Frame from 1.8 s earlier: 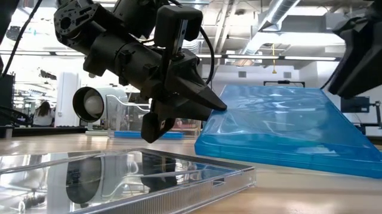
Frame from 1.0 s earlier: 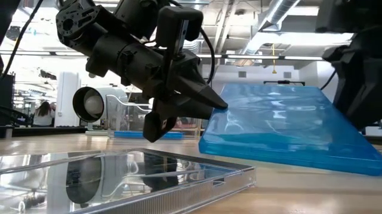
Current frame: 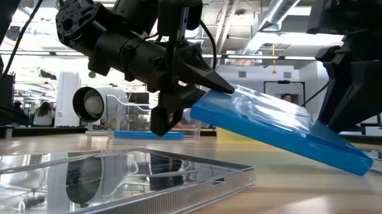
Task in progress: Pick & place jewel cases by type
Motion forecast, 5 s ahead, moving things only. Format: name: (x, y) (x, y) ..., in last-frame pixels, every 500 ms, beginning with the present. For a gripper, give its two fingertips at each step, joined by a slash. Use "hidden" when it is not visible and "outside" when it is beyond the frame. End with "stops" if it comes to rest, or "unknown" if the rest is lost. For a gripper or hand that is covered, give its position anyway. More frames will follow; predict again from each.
blue plastic disc case: (277, 124) (276, 118) (275, 112) (261, 88) (218, 72) (174, 56) (160, 54) (154, 57) (152, 75) stops
robot's left gripper: (230, 102)/(233, 93) (231, 100)/(232, 96) (231, 97)/(231, 93) (224, 77)/(225, 74) (203, 58)/(204, 55) (160, 42)/(160, 41) (144, 48)/(145, 48) (143, 43)/(144, 43) (144, 67)/(144, 67) (145, 65)/(145, 65) (146, 64)/(146, 64)
robot's right gripper: (329, 130)/(321, 125) (327, 129)/(320, 123) (325, 125)/(321, 120) (317, 116)/(315, 110) (315, 109)/(313, 104) (312, 106)/(311, 101) (296, 90)/(296, 85) (288, 89)/(289, 83) stops

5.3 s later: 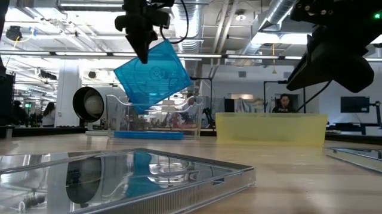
blue plastic disc case: (153, 77) (147, 92) (146, 98) (145, 98) (143, 98) (144, 98) (147, 104) (151, 108) (155, 119) (158, 130) (156, 130)
robot's left gripper: (145, 64)/(145, 63) (141, 78)/(141, 78) (138, 83)/(137, 83) (140, 83)/(140, 83) (138, 83)/(137, 83) (137, 83)/(137, 83) (142, 83)/(140, 83) (146, 83)/(144, 83) (151, 82)/(150, 83) (152, 83)/(150, 84) (166, 70)/(166, 70)
robot's right gripper: (289, 88)/(290, 83) (289, 88)/(290, 83) (289, 88)/(290, 83) (289, 88)/(290, 83) (289, 88)/(290, 83) (288, 88)/(289, 83) (289, 94)/(290, 89) (289, 94)/(290, 89) (290, 95)/(291, 89) (291, 96)/(292, 90) (294, 85)/(296, 81)

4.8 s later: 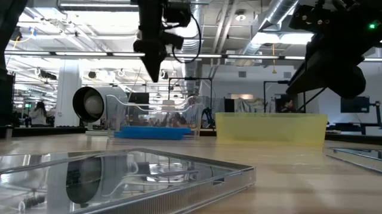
clear jewel case with black tray: (376, 159) (376, 159) (376, 159) (376, 159) (376, 159) (376, 159) (376, 159) (376, 159) (376, 159) (370, 159) (329, 159)
blue plastic disc case: hidden hidden hidden hidden hidden hidden (381, 141) (381, 138) (381, 138) (379, 141) (351, 144)
robot's left gripper: (155, 82)/(154, 83) (188, 40)/(186, 37) (188, 36)/(184, 32) (164, 75)/(159, 71) (162, 66)/(157, 62) (157, 57)/(151, 52) (145, 55)/(137, 50) (137, 57)/(129, 53) (146, 53)/(139, 49) (151, 50)/(145, 46) (152, 50)/(146, 46)
robot's right gripper: (288, 92)/(290, 87) (303, 58)/(306, 57) outside outside outside outside outside (336, 96)/(332, 97) outside outside outside

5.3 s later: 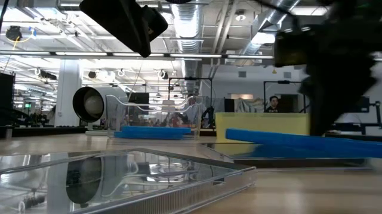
clear jewel case: (107, 180) (107, 180) (107, 180) (107, 180) (107, 180) (149, 175) (191, 170) (233, 165) (234, 165) (236, 164) (238, 164)
clear jewel case with black tray: (281, 156) (277, 155) (277, 155) (277, 155) (277, 155) (291, 154) (306, 153) (320, 152) (321, 152) stops
blue plastic disc case: (313, 143) (310, 142) (310, 142) (310, 142) (310, 142) (321, 141) (332, 140) (343, 140) (344, 140) stops
robot's left gripper: (147, 54)/(141, 50) (133, 54)/(126, 49) outside outside outside outside (56, 199)/(34, 201) (125, 181)/(116, 182) (126, 181)/(117, 184) (126, 180)/(116, 183) (130, 174)/(120, 176)
robot's right gripper: (316, 136)/(312, 137) (285, 108)/(281, 109) (267, 80)/(260, 83) (251, 70)/(245, 74) (251, 72)/(245, 75) (258, 74)/(251, 78) (269, 85)/(261, 88) (333, 84)/(321, 96) (323, 53)/(327, 88) (340, 106)/(365, 149) (335, 147)/(368, 183)

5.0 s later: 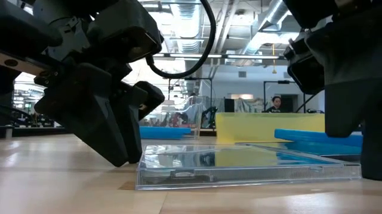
clear jewel case: (238, 164) (230, 162) (221, 160) (215, 158) (215, 159) (215, 160) (213, 160) (210, 161) (165, 151) (154, 149) (153, 149)
robot's left gripper: (130, 174)/(120, 176) (133, 163)/(123, 166) (128, 161)/(119, 164) (137, 137)/(129, 138) (142, 156)/(134, 158) (121, 172)/(112, 174) (110, 182)/(100, 184) (113, 180)/(103, 183) (115, 127)/(108, 128) (113, 134)/(108, 137) (107, 129)/(102, 131)
robot's right gripper: (335, 147)/(368, 183) (290, 132)/(317, 166) (281, 131)/(307, 163) (286, 135)/(310, 166) (286, 134)/(310, 165) (286, 134)/(310, 167) (282, 132)/(306, 166) (281, 131)/(304, 165) (282, 134)/(304, 166) (241, 101)/(255, 134) (218, 58)/(226, 87)

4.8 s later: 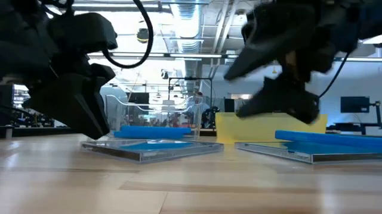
clear jewel case: (153, 149) (153, 149) (153, 149) (157, 149) (163, 148) (165, 148) (167, 148) (167, 148) (167, 145) (147, 136) (137, 131)
robot's left gripper: (107, 135)/(102, 137) (101, 105)/(94, 105) (65, 144)/(56, 145) (83, 159)/(78, 160) (105, 157)/(103, 159) (112, 140)/(112, 142) (122, 124)/(121, 125) (128, 134)/(127, 135) (127, 146)/(125, 147) (114, 150)/(112, 152) (112, 148)/(110, 151)
robot's right gripper: (227, 82)/(236, 113) (207, 106)/(217, 124) (200, 113)/(210, 127) (201, 128)/(211, 141) (212, 127)/(219, 144) (225, 133)/(230, 149) (220, 130)/(227, 147) (223, 135)/(232, 151) (215, 126)/(225, 145) (204, 92)/(210, 117) (190, 75)/(195, 101)

